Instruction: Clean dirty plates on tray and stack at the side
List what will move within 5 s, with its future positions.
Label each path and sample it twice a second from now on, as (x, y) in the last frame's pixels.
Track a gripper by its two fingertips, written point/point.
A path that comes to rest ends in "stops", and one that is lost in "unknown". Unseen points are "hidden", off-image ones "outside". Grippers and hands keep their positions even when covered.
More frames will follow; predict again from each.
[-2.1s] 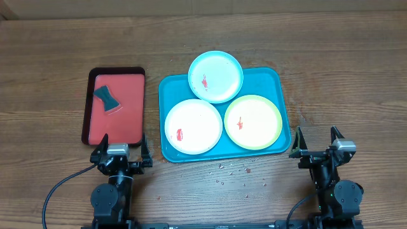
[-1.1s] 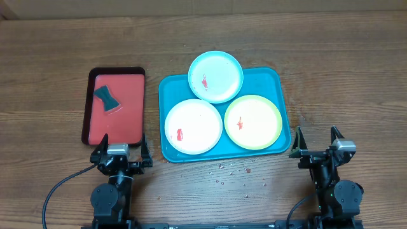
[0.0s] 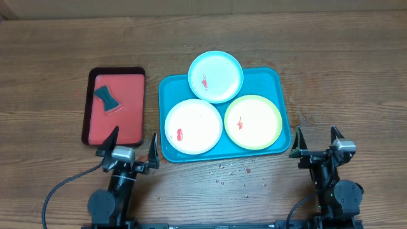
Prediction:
green and pink sponge: (107, 99) (107, 99) hidden (107, 99) (107, 99) (107, 99) hidden (114, 107) (117, 108) (120, 109) (122, 110)
robot's left gripper: (120, 127)/(156, 135) (118, 123)/(158, 136) (113, 80)/(155, 95) (83, 71)/(120, 64) (93, 93)/(122, 79) (99, 102)/(121, 88) (100, 111)/(120, 97) (112, 105)/(116, 102) (113, 113)/(127, 103) (102, 101)/(121, 87) (114, 100)/(115, 98)

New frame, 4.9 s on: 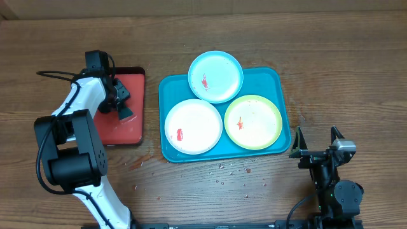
green and pink sponge: (122, 109) (123, 112) (123, 113) (123, 116) (122, 119) (117, 111) (110, 99) (104, 89) (103, 83) (108, 93) (137, 111)
robot's left gripper: (109, 103)/(120, 95) (102, 113)/(124, 97) (115, 117)/(129, 107) (112, 116)/(133, 100) (121, 118)/(122, 118) (101, 118)/(124, 102) (112, 110)/(113, 110) (100, 82)/(100, 82) (113, 103)/(113, 103) (108, 91)/(108, 91) (112, 85)/(113, 84)

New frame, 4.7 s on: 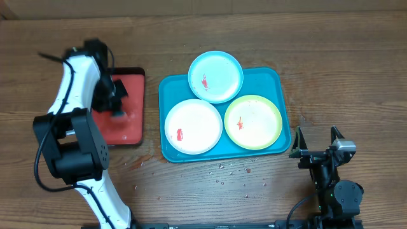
green and pink sponge: (116, 108) (155, 114) (177, 119) (178, 125) (180, 130) (180, 131) (180, 130) (182, 131) (186, 131) (191, 132) (193, 133)
robot's left gripper: (116, 109)/(117, 109) (139, 92)/(139, 92) (191, 123)/(191, 123) (189, 124)/(190, 124) (187, 130)/(187, 130) (186, 120)/(187, 120) (186, 119)/(186, 119) (186, 119)/(186, 119) (189, 120)/(189, 120) (192, 126)/(192, 126) (192, 126)/(192, 126)
robot's right gripper: (297, 128)/(331, 128) (297, 128)/(331, 128) (297, 128)/(331, 128) (298, 128)/(332, 128) (289, 129)/(323, 120) (287, 94)/(317, 87) (232, 89)/(246, 89) (212, 101)/(223, 100) (209, 107)/(220, 105) (212, 112)/(221, 110) (216, 112)/(218, 112)

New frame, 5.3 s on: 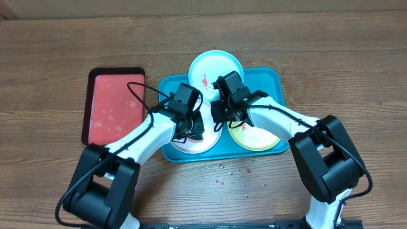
green and pink sponge: (194, 134) (193, 136) (190, 131) (186, 124) (179, 115) (168, 104) (125, 101) (94, 98) stops
white plate: (193, 126) (193, 126) (192, 125) (190, 123) (189, 121) (189, 120) (183, 106) (192, 82) (190, 75) (199, 80) (273, 71)
robot's left gripper: (187, 129)/(198, 126) (192, 130)/(192, 129) (169, 129)/(169, 129) (178, 106)/(179, 106) (184, 120)/(184, 120) (159, 102)/(159, 102) (124, 82)/(124, 82) (90, 89)/(90, 89) stops
robot's right gripper: (216, 112)/(218, 112) (216, 112)/(218, 112) (215, 112)/(217, 112) (215, 112)/(217, 112) (216, 112)/(216, 112) (216, 112)/(216, 112) (205, 92)/(205, 92) (208, 69)/(208, 69) (197, 64)/(197, 64) (211, 58)/(211, 58) (324, 58)/(325, 58)

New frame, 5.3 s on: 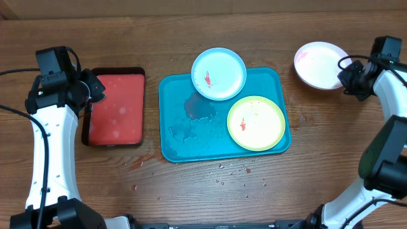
green and pink sponge: (95, 97) (95, 97) (95, 97) (95, 97) (104, 94) (122, 88) (141, 81) (163, 93) (182, 92) (189, 98) (193, 97)
white plate: (322, 66) (310, 72) stops
light blue plate: (219, 74) (219, 74) (219, 74) (216, 75) (210, 80) (202, 91) (195, 101) (192, 103) (192, 100) stops
robot's left gripper: (91, 87)/(91, 86) (91, 86)/(91, 86) (91, 87)/(91, 86) (92, 87)/(92, 87) (93, 87)/(93, 87) (125, 81)/(125, 81) (138, 80)/(139, 80) (162, 92)/(162, 92) (184, 92)/(184, 92) (186, 98)/(186, 98) (191, 97)/(191, 97)
robot's right gripper: (343, 84)/(343, 84) (309, 70)/(324, 83) (243, 63)/(264, 68) (237, 72)/(249, 73) (228, 88)/(230, 88) (215, 99)/(222, 97) (212, 95)/(221, 91) (216, 92)/(216, 92) (214, 97)/(220, 98) (218, 89)/(224, 88) (218, 89)/(220, 89)

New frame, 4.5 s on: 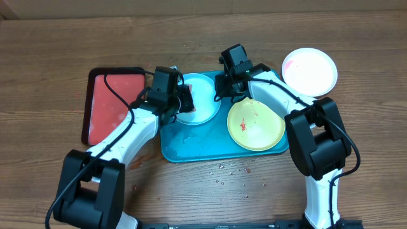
green and pink sponge: (189, 98) (193, 97) (185, 102) (185, 90) (192, 91) (176, 84) (142, 63) (127, 68) (116, 80) (106, 92) (104, 95)
light blue plate: (193, 99) (194, 99) (194, 99) (194, 99) (194, 99) (193, 99) (191, 98) (196, 94) (202, 90) (209, 87) (273, 60)
robot's left gripper: (186, 98)/(186, 98) (191, 97)/(191, 97) (184, 100)/(185, 100) (174, 82)/(175, 82) (200, 95)/(200, 95) (170, 88)/(170, 88) (145, 58)/(145, 58) (97, 81)/(97, 81) (99, 87)/(99, 87) stops
robot's right gripper: (218, 89)/(224, 88) (218, 89)/(220, 89) (218, 89)/(220, 89) (218, 89)/(220, 89) (219, 89)/(220, 89) (218, 89)/(219, 89) (217, 90)/(217, 90) (205, 68)/(205, 68) (196, 51)/(196, 51) (218, 71)/(218, 71) (301, 40)/(301, 40)

